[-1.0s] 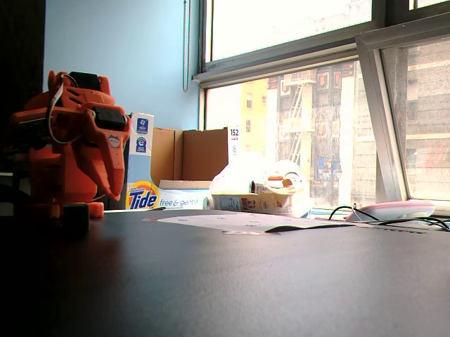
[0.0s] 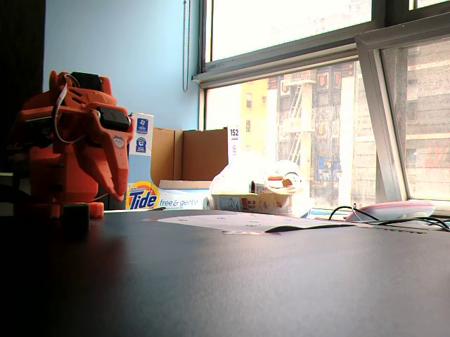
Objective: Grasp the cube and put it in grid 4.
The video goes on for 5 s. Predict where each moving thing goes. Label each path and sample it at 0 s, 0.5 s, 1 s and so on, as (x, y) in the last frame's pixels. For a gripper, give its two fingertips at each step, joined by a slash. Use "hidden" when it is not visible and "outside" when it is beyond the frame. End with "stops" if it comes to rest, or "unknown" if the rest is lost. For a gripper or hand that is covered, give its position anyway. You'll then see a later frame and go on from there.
green cube: (76, 218) (76, 218) (76, 218) (76, 218) (76, 218) (76, 218) (76, 218) (76, 218) (75, 216) (104, 184) (198, 118)
orange robot gripper: (118, 200)/(122, 196) (118, 200)/(122, 196) (118, 200)/(122, 196) (116, 200)/(129, 186) (113, 179)/(131, 168) (89, 176)/(103, 171) (80, 189)/(90, 188) (75, 204)/(81, 207) (72, 217)/(75, 223) (95, 188)/(107, 189) (186, 126)/(208, 119)

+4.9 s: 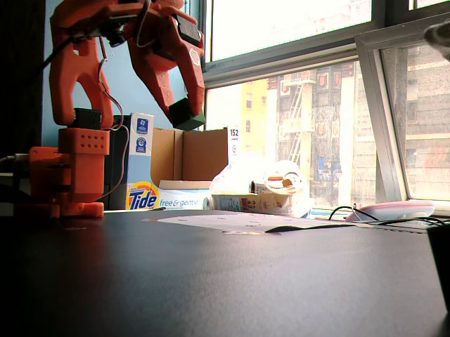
green cube: (186, 114) (244, 132) (290, 153) (289, 184) (286, 203) (288, 210) stops
orange robot gripper: (174, 123)/(196, 115) (233, 140)/(255, 134) (281, 161)/(301, 156) (280, 191)/(300, 188) (276, 209)/(297, 206) (276, 209)/(311, 205) (276, 147)/(297, 142) (208, 58)/(214, 52) (156, 124)/(159, 118) (126, 197)/(128, 192) (119, 211)/(122, 207)

